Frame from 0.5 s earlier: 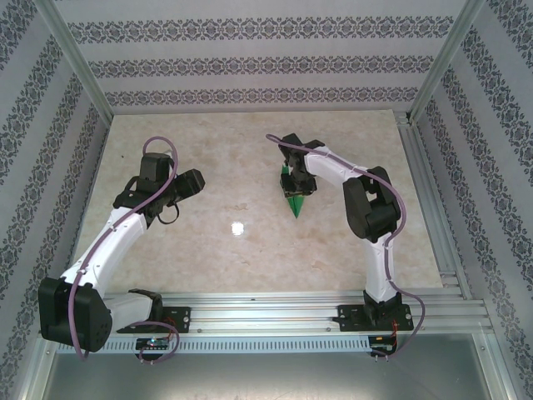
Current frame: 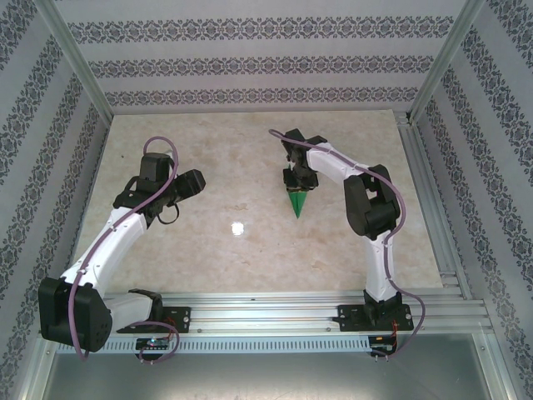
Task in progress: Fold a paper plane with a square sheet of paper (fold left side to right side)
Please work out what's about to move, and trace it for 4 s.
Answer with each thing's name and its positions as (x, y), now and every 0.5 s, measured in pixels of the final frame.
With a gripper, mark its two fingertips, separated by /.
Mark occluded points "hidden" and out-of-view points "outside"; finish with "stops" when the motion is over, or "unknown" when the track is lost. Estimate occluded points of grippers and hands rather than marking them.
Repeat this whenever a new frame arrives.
robot's left gripper: (184, 188)/(200, 180) (184, 188)/(201, 180) (183, 188)/(201, 181) (184, 188)/(201, 181) (168, 172)/(192, 163) (129, 179)/(161, 168) (136, 187)/(167, 182) (156, 187)/(186, 188) (161, 183)/(189, 184)
robot's right gripper: (294, 191)/(296, 191) (294, 194)/(298, 194) (291, 195)/(298, 195) (291, 195)/(300, 194) (302, 165)/(321, 164) (360, 174)/(390, 183) (356, 179)/(384, 185) (354, 173)/(383, 177) (354, 172)/(382, 175)

